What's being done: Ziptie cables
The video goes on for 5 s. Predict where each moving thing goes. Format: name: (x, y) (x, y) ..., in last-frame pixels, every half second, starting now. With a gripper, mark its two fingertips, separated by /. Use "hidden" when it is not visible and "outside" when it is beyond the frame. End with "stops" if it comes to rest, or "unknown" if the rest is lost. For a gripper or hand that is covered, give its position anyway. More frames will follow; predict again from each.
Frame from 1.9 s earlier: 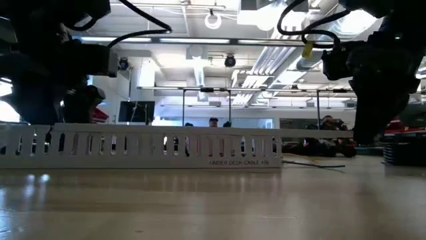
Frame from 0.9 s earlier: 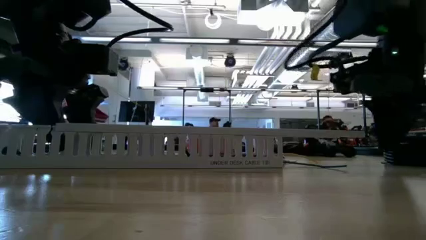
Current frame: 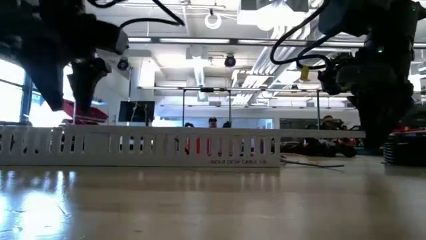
grey slotted cable duct: (132, 147) (126, 147) (128, 147) (130, 147) (132, 147) (133, 146) (134, 146) (153, 147) (148, 146) (164, 145) (181, 144)
long grey duct cover: (215, 131) (212, 131) (212, 131) (213, 131) (211, 131) (200, 132) (188, 132) (180, 132) (180, 132) (186, 131) (193, 130)
bundle of coloured cables: (182, 153) (176, 153) (177, 153) (179, 153) (180, 153) (180, 152) (180, 152) (196, 152) (193, 151) (207, 151) (222, 150)
left gripper: (57, 111)/(85, 115) (63, 128)/(80, 125) (38, 147)/(60, 140) (28, 159)/(49, 148) (23, 165)/(43, 151) (12, 159)/(38, 148) (0, 153)/(33, 146) (11, 167)/(36, 152) (24, 159)/(55, 147) (34, 159)/(59, 146) (43, 159)/(63, 144)
right gripper: (373, 150)/(367, 147) (365, 150)/(360, 147) (386, 154)/(379, 150) (382, 152)/(375, 149) (367, 149)/(361, 146) (357, 146)/(352, 143) (347, 144)/(343, 141) (330, 142)/(326, 139) (329, 141)/(324, 138) (331, 136)/(326, 134) (333, 132)/(328, 130)

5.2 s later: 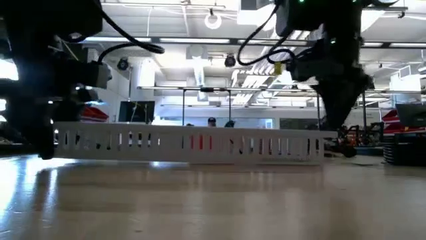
grey slotted cable duct: (188, 144) (172, 146) (188, 146) (189, 146) (192, 147) (195, 147) (192, 147) (188, 146) (184, 146) stops
long grey duct cover: (195, 130) (189, 132) (198, 133) (201, 133) (205, 133) (208, 133) (206, 133) (201, 133) (196, 133) stops
bundle of coloured cables: (228, 150) (218, 151) (228, 151) (230, 151) (233, 151) (236, 151) (234, 151) (229, 151) (224, 151) stops
left gripper: (47, 159)/(65, 144) (8, 166)/(40, 151) (53, 162)/(61, 151) (43, 147)/(64, 140) (60, 144)/(78, 138) (71, 148)/(85, 141) (71, 143)/(85, 138) (69, 137)/(83, 134) (68, 131)/(82, 130) (65, 131)/(75, 130) (61, 139)/(69, 136)
right gripper: (334, 130)/(329, 129) (348, 147)/(343, 144) (337, 145)/(332, 142) (346, 146)/(342, 143) (350, 147)/(346, 144) (354, 146)/(349, 143) (353, 145)/(348, 143) (348, 145)/(344, 142) (344, 145)/(339, 142) (350, 145)/(345, 142) (358, 145)/(353, 142)

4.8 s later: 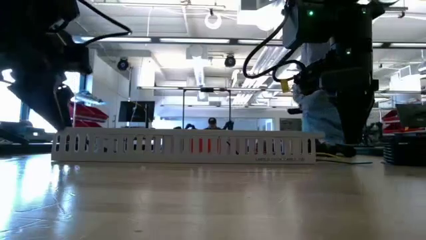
grey slotted cable duct: (184, 146) (185, 146) (201, 146) (179, 145) (178, 145) (177, 145) (180, 145) (187, 145) (193, 145) (206, 146) (209, 146)
long grey duct cover: (196, 133) (196, 133) (202, 133) (180, 133) (180, 133) (180, 133) (182, 133) (187, 133) (192, 133) (205, 133) (208, 133)
bundle of coloured cables: (224, 151) (226, 151) (240, 151) (216, 151) (215, 151) (214, 151) (217, 151) (224, 151) (230, 151) (242, 151) (244, 151)
left gripper: (63, 131)/(71, 130) (59, 151)/(68, 145) (73, 162)/(78, 152) (55, 163)/(61, 152) (65, 147)/(74, 142) (72, 138)/(82, 136) (64, 150)/(72, 144) (61, 147)/(69, 142) (69, 131)/(76, 131) (83, 132)/(88, 130) (97, 127)/(102, 124)
right gripper: (353, 145)/(348, 143) (365, 145)/(360, 142) (337, 152)/(333, 149) (355, 142)/(350, 139) (336, 145)/(331, 142) (318, 146)/(314, 144) (309, 144)/(305, 142) (324, 142)/(319, 139) (335, 133)/(331, 131) (337, 140)/(333, 138) (334, 143)/(330, 140)

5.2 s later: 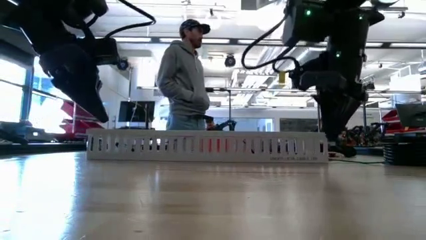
left gripper: (103, 123)/(109, 120) (112, 80)/(116, 76) (98, 37)/(73, 60) (91, 33)/(61, 65) (91, 34)/(62, 65) (94, 38)/(67, 69) (104, 49)/(77, 81) (107, 54)/(80, 85) (108, 57)/(82, 88) stops
right gripper: (332, 142)/(328, 139) (330, 111)/(326, 109) (326, 56)/(356, 80) (352, 73)/(377, 96) (384, 121)/(403, 125) (370, 114)/(401, 121) (336, 96)/(391, 111) (327, 94)/(385, 109) (325, 95)/(380, 109) (322, 97)/(375, 109) (322, 97)/(375, 109)

